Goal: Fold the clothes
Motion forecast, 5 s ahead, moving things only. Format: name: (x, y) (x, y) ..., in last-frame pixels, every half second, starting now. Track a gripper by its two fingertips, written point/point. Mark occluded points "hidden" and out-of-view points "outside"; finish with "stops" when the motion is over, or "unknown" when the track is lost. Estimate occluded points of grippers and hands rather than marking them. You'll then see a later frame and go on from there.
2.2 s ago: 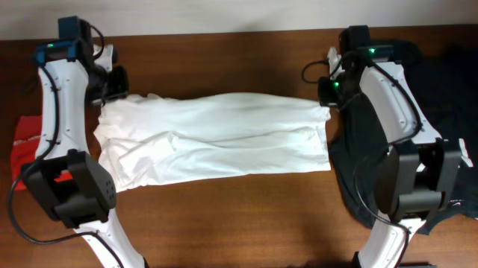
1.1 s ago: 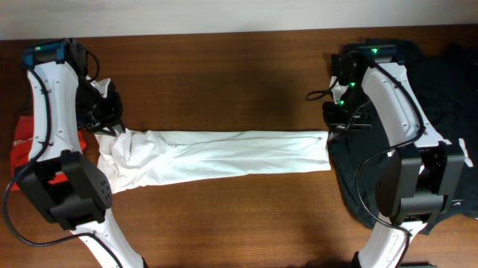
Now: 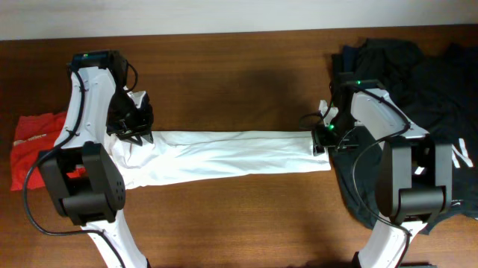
white shirt: (209, 156) (209, 156) (209, 155) (207, 152) (200, 153) (192, 155) (187, 156) (187, 156) (187, 155) (187, 154) (161, 155)
robot's left gripper: (144, 143)/(153, 141) (144, 143)/(153, 140) (139, 144)/(148, 142) (122, 145)/(129, 142) (122, 145)/(129, 142) (122, 145)/(129, 142) (120, 145)/(131, 142) (103, 148)/(126, 142) (107, 163)/(134, 157) (125, 158)/(130, 157) (99, 150)/(101, 150)
robot's right gripper: (315, 155)/(333, 154) (311, 155)/(329, 155) (320, 154)/(320, 154) (296, 129)/(296, 128) (241, 137)/(241, 137) (223, 142)/(230, 139) (221, 150)/(246, 141) (286, 133)/(318, 131) (288, 133)/(320, 132) (289, 134)/(321, 133) (292, 133)/(324, 132)

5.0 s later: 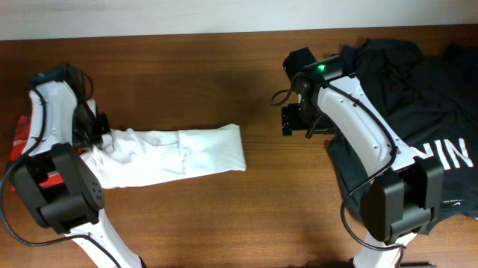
white shirt: (161, 155) (181, 153) (201, 151) (205, 148) (205, 146) (206, 149) (214, 154) (222, 158) stops
robot's left gripper: (99, 150)/(101, 150) (162, 121)/(163, 121) (205, 129)/(207, 129) (215, 127)/(230, 127) (120, 108)/(137, 99) (103, 114)/(120, 103) (103, 114)/(120, 103) (106, 113)/(123, 102) stops
robot's right gripper: (292, 133)/(324, 132) (303, 129)/(336, 130) (304, 131)/(337, 131) (294, 129)/(327, 128) (209, 138)/(235, 123) (197, 146)/(212, 140) (238, 153)/(249, 152) (224, 135)/(233, 132) (227, 162)/(237, 159) (270, 157)/(282, 155) (211, 156)/(223, 151)

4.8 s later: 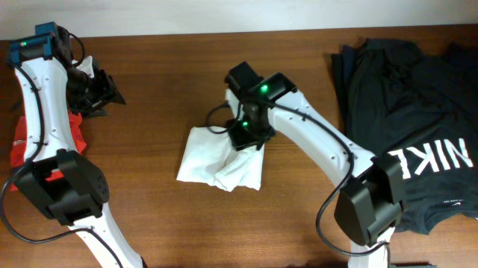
white shirt: (222, 158) (222, 158) (227, 159) (227, 159) (227, 159) (230, 157) (233, 156) (234, 156) (234, 156) (191, 145) (89, 114)
robot's left gripper: (109, 112)/(125, 102) (109, 113)/(125, 103) (111, 111)/(128, 102) (163, 90)/(184, 90) (194, 127)/(213, 131) (179, 160)/(200, 162) (184, 123)/(216, 125) (206, 119)/(229, 124) (225, 135)/(234, 135) (200, 119)/(200, 119) (76, 89)/(77, 88)
robot's right gripper: (231, 148)/(243, 144) (213, 168)/(227, 163) (285, 150)/(299, 147) (255, 161)/(269, 160) (235, 176)/(247, 173) (248, 154)/(260, 151) (265, 113)/(287, 107) (289, 115)/(314, 109) (327, 116)/(354, 115) (330, 115)/(356, 114) (337, 113)/(363, 113)

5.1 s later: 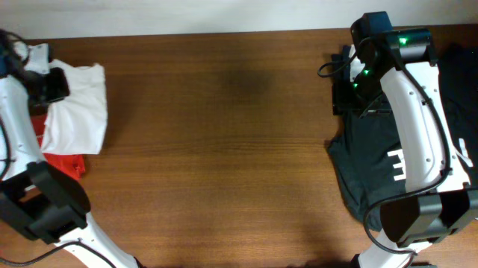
white shirt: (75, 109) (50, 118) (51, 129) (47, 132) stops
robot's left gripper: (67, 91)/(67, 91) (32, 98)/(33, 98) (7, 110)/(28, 100) (10, 110)/(43, 92) (152, 108)/(184, 108) (149, 156)/(186, 156) (110, 167)/(157, 168) (94, 195)/(146, 196) (102, 216)/(151, 218) stops
robot's right gripper: (337, 113)/(363, 113) (337, 113)/(363, 113) (337, 113)/(363, 113) (336, 113)/(364, 114) (326, 116)/(366, 118) (351, 155)/(389, 164) (357, 185)/(401, 186) (355, 194)/(400, 192) (350, 193)/(395, 186) (334, 168)/(378, 155) (331, 160)/(372, 152)

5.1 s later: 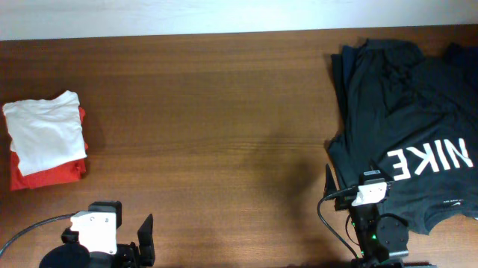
robot's left gripper: (102, 216)/(151, 217) (102, 216)/(151, 217) (102, 216)/(151, 217) (102, 216)/(151, 217) (109, 184)/(155, 186) (104, 166)/(152, 166) (121, 165)/(164, 168) (125, 169)/(167, 172) stops

